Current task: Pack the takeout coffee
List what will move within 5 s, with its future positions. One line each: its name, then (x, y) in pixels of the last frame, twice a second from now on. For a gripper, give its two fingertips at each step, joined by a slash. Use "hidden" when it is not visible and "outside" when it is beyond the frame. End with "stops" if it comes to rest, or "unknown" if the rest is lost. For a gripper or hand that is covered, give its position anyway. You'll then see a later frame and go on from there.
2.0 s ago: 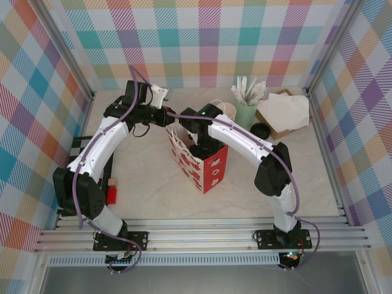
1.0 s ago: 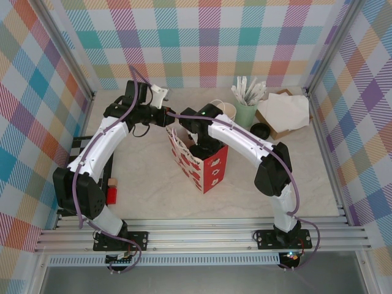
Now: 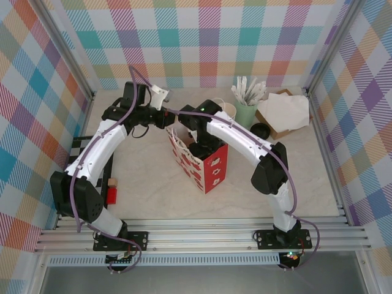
red and white paper bag: (198, 157) (198, 156) (197, 155) (198, 156) (199, 153) (199, 151) (201, 150) stops
robot's right gripper: (199, 165)/(215, 157) (195, 163)/(211, 155) (195, 164)/(212, 157) (195, 163)/(212, 156) (193, 159)/(211, 153) (193, 159)/(210, 153) (195, 152)/(213, 146) (197, 150)/(215, 143) (200, 160)/(218, 153) (203, 165)/(221, 158) (205, 165)/(222, 158)

